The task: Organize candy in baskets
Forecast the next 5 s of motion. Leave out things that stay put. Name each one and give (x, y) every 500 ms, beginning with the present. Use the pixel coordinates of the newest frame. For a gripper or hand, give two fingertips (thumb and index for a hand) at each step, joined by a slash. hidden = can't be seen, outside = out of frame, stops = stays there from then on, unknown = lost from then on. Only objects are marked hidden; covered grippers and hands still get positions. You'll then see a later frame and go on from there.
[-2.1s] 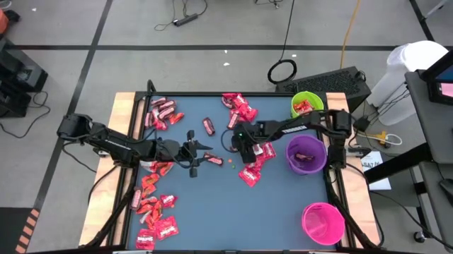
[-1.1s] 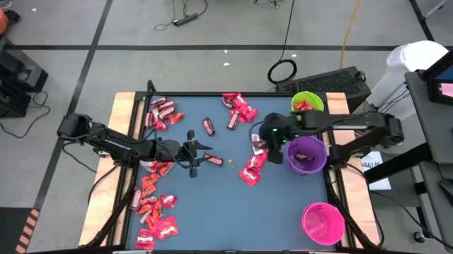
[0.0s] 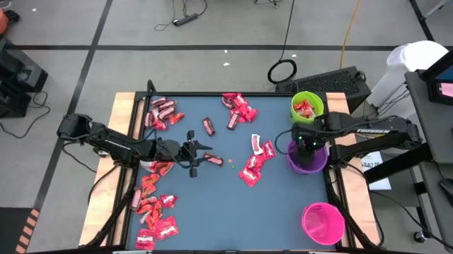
brown wrapped candy bar: (213, 159) (213, 159) (213, 157) (217, 151) (224, 149) (228, 150) (231, 152) (242, 153) (270, 150) (294, 151) (302, 155)
robot's left gripper: (213, 149)/(213, 157) (211, 153)/(211, 161) (210, 154)/(210, 161) (211, 151)/(212, 155) (221, 150)/(221, 153) (230, 152)/(230, 155) (232, 151)/(232, 154) (231, 156)/(230, 161) stops
robot's right gripper: (303, 153)/(308, 147) (266, 140)/(268, 128) (258, 143)/(259, 131) (251, 147)/(252, 135) (245, 152)/(245, 140) (238, 158)/(237, 147) (238, 154)/(238, 150) (245, 152)/(245, 151) (274, 152)/(274, 151) (306, 145)/(307, 144) (306, 151)/(310, 146)

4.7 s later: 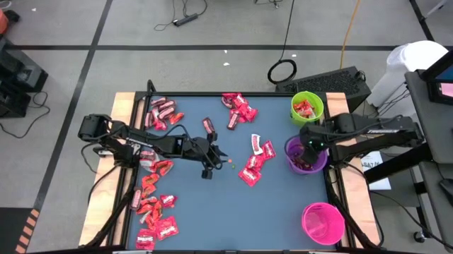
brown wrapped candy bar: (209, 126) (209, 126) hidden hidden hidden hidden hidden (231, 154) (231, 154) (231, 154) (238, 153)
robot's left gripper: (227, 156)/(227, 161) (226, 148)/(226, 153) (206, 120)/(212, 127) (205, 123)/(212, 128) (209, 127)/(213, 132) (213, 133)/(214, 133) (225, 142)/(226, 143) (231, 156)/(231, 157) (231, 155)/(231, 156) (232, 156)/(232, 156) (230, 153)/(230, 161)
robot's right gripper: (310, 148)/(311, 146) (288, 144)/(291, 136) (267, 141)/(269, 131) (263, 144)/(265, 134) (263, 144)/(264, 134) (262, 144)/(263, 133) (251, 144)/(253, 134) (239, 155)/(239, 145) (234, 160)/(233, 150) (233, 152)/(233, 151) (239, 151)/(239, 150)

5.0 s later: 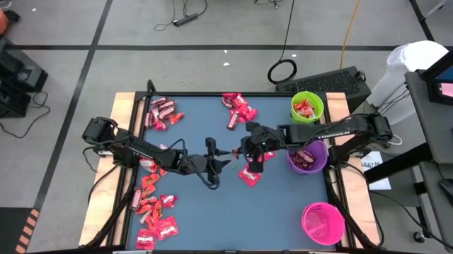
brown wrapped candy bar: (236, 153) (268, 148) (296, 146) (304, 150) (300, 154) (300, 155) (300, 155) (300, 155) (300, 155) hidden (299, 155)
white and brown wrapped candy bar: hidden (256, 144) (256, 144) (256, 144) (256, 144) (256, 144) (256, 144) hidden (258, 140) (276, 138) (300, 145)
robot's left gripper: (230, 153)/(231, 161) (226, 153)/(226, 161) (226, 151)/(227, 160) (226, 151)/(227, 160) (226, 148)/(227, 157) (216, 141)/(218, 149) (212, 138)/(215, 146) stops
robot's right gripper: (238, 151)/(238, 151) (268, 145)/(268, 144) (299, 141)/(300, 140) (309, 148)/(310, 147) (290, 144)/(293, 136) (266, 143)/(268, 133) (259, 146)/(262, 138) (253, 150)/(257, 143) (254, 144)/(254, 143) (276, 144)/(276, 143) (307, 152)/(307, 152)

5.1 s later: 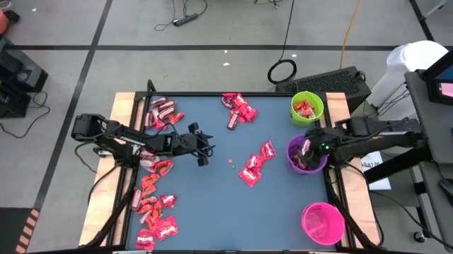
white and brown wrapped candy bar: (305, 147) (300, 155) (301, 157) stops
brown wrapped candy bar: (233, 120) (233, 120) (233, 120) (233, 120) (233, 120) (237, 119) (240, 122) (240, 134) (236, 148) (235, 151) (238, 151)
robot's left gripper: (213, 137)/(216, 146) (213, 137)/(216, 146) (213, 137)/(216, 146) (218, 130)/(222, 137) (229, 124)/(233, 129) (229, 123)/(234, 129) (231, 128)/(233, 130) (233, 133)/(234, 136) (230, 150)/(230, 154) stops
robot's right gripper: (307, 154)/(307, 154) (304, 160)/(307, 156) (283, 144)/(285, 137) (268, 135)/(271, 125) (266, 133)/(269, 121) (266, 134)/(269, 122) (266, 134)/(269, 122) (266, 135)/(269, 123) (247, 151)/(246, 139) (236, 159)/(234, 150) (235, 154)/(235, 152)

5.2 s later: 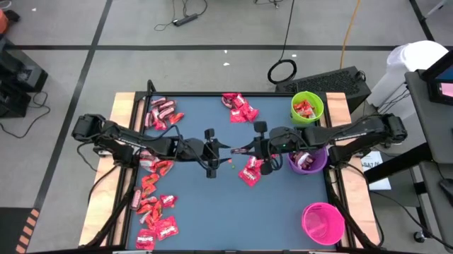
brown wrapped candy bar: (240, 151) (265, 150) (291, 150) hidden (303, 150) hidden hidden hidden hidden hidden hidden
brown wrapped candy bar: (228, 102) (228, 102) (228, 102) (228, 102) (228, 102) (228, 103) (227, 104) (227, 105) (226, 106) (225, 103) (224, 117)
human hand: outside outside outside outside outside outside outside (193, 243)/(197, 230) (193, 245)/(197, 231) (188, 252)/(191, 246) outside
robot's left gripper: (230, 148)/(231, 158) (228, 145)/(229, 157) (228, 145)/(229, 156) (224, 138)/(226, 149) (214, 118)/(218, 127) (213, 107)/(217, 115) (221, 101)/(223, 109) (224, 99)/(225, 107) (222, 104)/(222, 109) (221, 104)/(221, 105) (219, 118)/(219, 120)
robot's right gripper: (242, 151)/(242, 149) (285, 152)/(285, 150) (309, 148)/(310, 146) (297, 152)/(301, 144) (274, 136)/(277, 125) (260, 139)/(262, 128) (252, 140)/(254, 128) (248, 143)/(250, 132) (247, 141)/(250, 130) (249, 143)/(251, 132) (247, 142)/(250, 129)

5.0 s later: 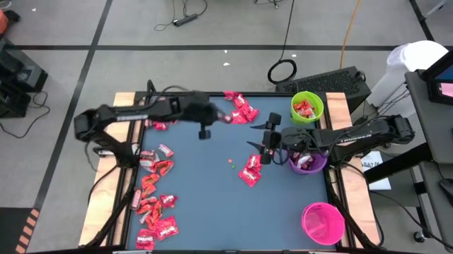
brown wrapped candy bar: (224, 117) (226, 144) (227, 148) (227, 148) (231, 144) (243, 142) (259, 141) hidden (296, 155) hidden (297, 153)
robot's left gripper: (219, 118)/(219, 120) (225, 145)/(225, 147) (225, 146)/(225, 148) (225, 147)/(225, 149) (226, 144)/(226, 151) (216, 140)/(216, 149) (213, 145)/(213, 154) stops
robot's right gripper: (247, 142)/(250, 129) (233, 149)/(234, 136) (228, 158)/(227, 145) (227, 152)/(227, 148) (228, 149)/(228, 146) (240, 144)/(240, 141) (273, 144)/(273, 141) (308, 143)/(310, 141) (301, 151)/(307, 143) (294, 127)/(301, 120) (297, 111)/(304, 105)

